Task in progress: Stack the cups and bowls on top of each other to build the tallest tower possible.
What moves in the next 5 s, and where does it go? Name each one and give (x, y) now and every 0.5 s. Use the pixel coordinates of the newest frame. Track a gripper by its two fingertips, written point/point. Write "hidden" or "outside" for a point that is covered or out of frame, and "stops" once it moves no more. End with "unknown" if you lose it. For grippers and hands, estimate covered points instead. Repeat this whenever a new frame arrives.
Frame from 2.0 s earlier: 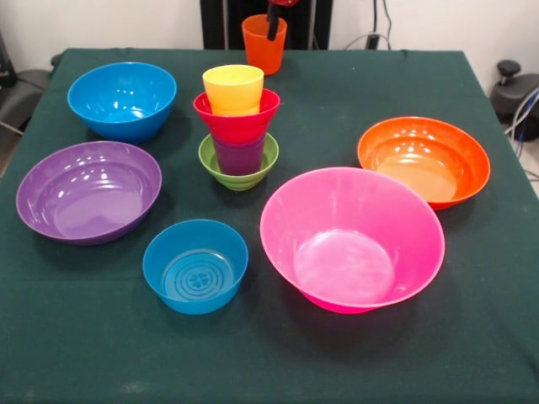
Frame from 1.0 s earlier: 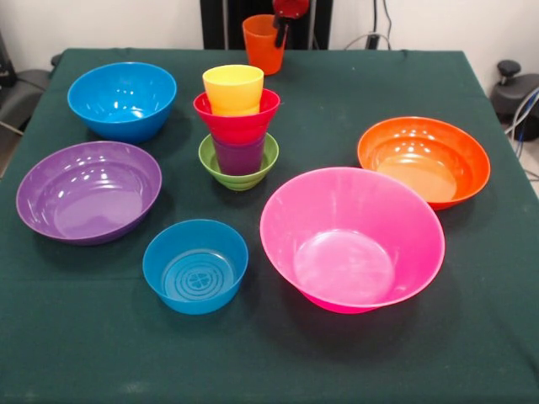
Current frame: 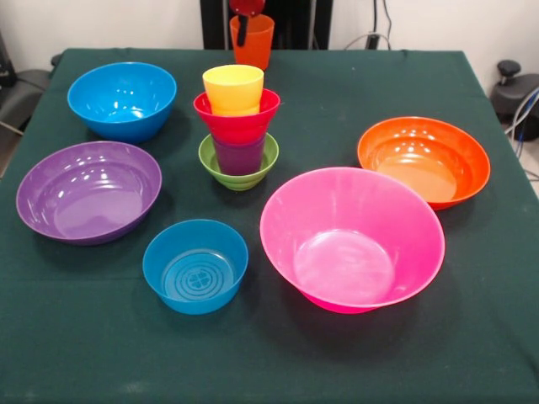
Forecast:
orange cup: (252, 42) (255, 43) (256, 41) (251, 39) (245, 38) (245, 30) (243, 21) (238, 28) (252, 37) (267, 36) (257, 30)
red and black robot gripper: (240, 45)/(241, 29) (250, 50)/(249, 35) (253, 56)/(251, 40) (249, 57)/(247, 41) (244, 56)/(242, 40) (243, 46)/(242, 30) (241, 36)/(240, 21) (237, 45)/(236, 28) (253, 57)/(251, 39) (270, 56)/(266, 37) (258, 48)/(255, 30)

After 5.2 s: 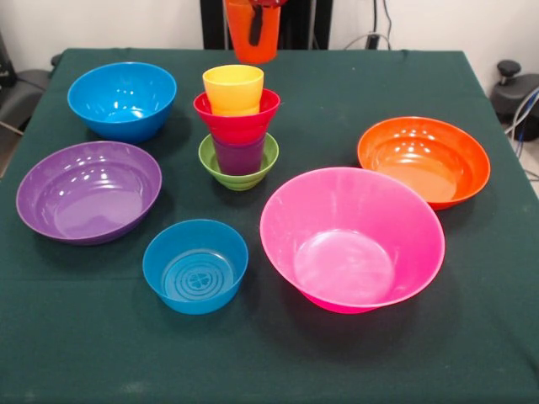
orange cup: (253, 27) (254, 16) (257, 11) (258, 8) (247, 6) (226, 13) (222, 28) (225, 35) (226, 37) (222, 41) (211, 49)
red and black robot gripper: (253, 45)/(251, 27) (255, 32)/(252, 16) (257, 26)/(255, 10) (259, 23)/(257, 7) (247, 22)/(245, 6) (223, 31)/(223, 14) (219, 47)/(219, 29) (223, 55)/(222, 36) (224, 57)/(223, 38) (222, 63)/(221, 44) (213, 76)/(211, 55)

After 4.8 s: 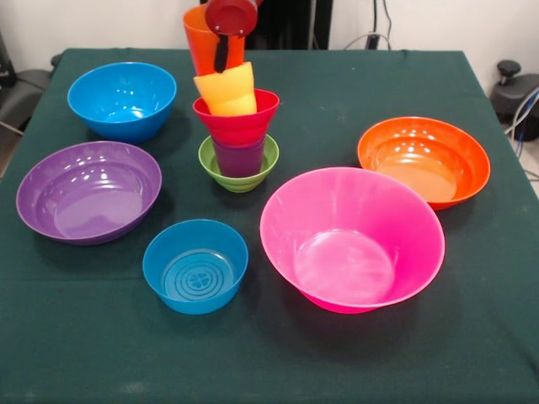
orange cup: (216, 45) (205, 56) (206, 61) (215, 63) (224, 64) (239, 66) (242, 70) (237, 70) (231, 72) (232, 72) (230, 76)
yellow cup: (228, 94) (220, 95) (221, 97) (225, 98) (231, 99) (242, 102) (244, 105) (240, 105) (234, 106) stops
red and black robot gripper: (219, 72)/(216, 51) (203, 82)/(202, 61) (208, 90)/(206, 69) (215, 91)/(214, 70) (225, 93)/(223, 72) (245, 98)/(241, 77) (250, 103)/(245, 81) (247, 103)/(242, 81) (239, 105)/(235, 83) (240, 106)/(236, 83) (242, 114)/(236, 83)

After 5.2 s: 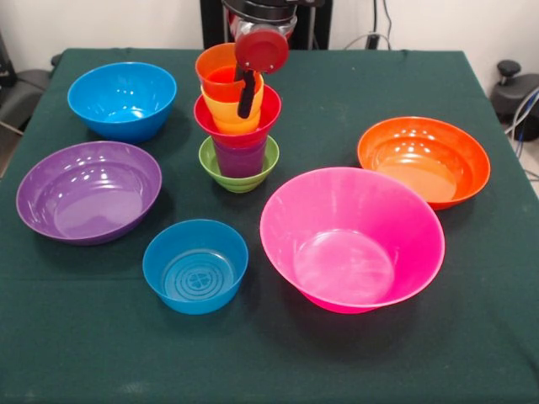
red and black robot gripper: (243, 117)/(237, 82) (245, 126)/(239, 93) (248, 125)/(242, 91) (249, 105)/(243, 75) (253, 75)/(246, 52) outside outside outside (193, 4)/(189, 0) (198, 18)/(194, 6) (190, 36)/(185, 19)

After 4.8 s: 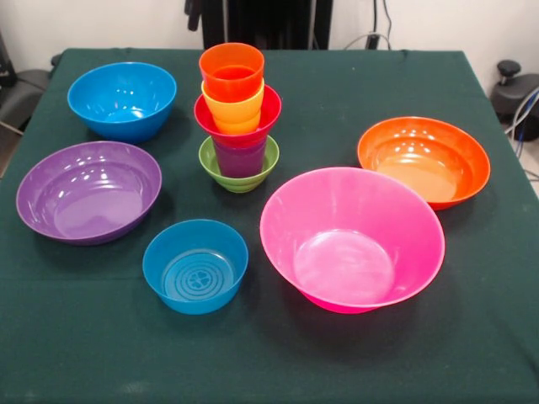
red and black robot gripper: (192, 30)/(187, 14) (193, 43)/(188, 26) (200, 51)/(194, 33) (198, 54)/(192, 35) (191, 55)/(186, 37) (168, 62)/(166, 42) (149, 71)/(147, 49) (136, 77)/(134, 54) (117, 88)/(114, 62) (90, 115)/(89, 86) (70, 170)/(73, 139)

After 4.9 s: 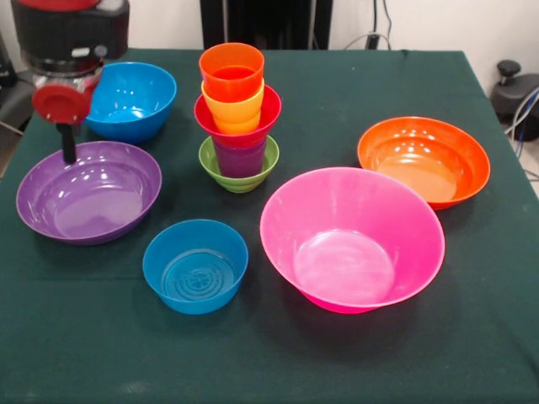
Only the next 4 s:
red and black robot gripper: (70, 162)/(72, 131) (82, 199)/(84, 165) (129, 222)/(127, 186) (146, 240)/(145, 203) (127, 252)/(126, 214) (123, 260)/(120, 221) (145, 257)/(130, 222) (190, 231)/(160, 208) (192, 190)/(157, 174)

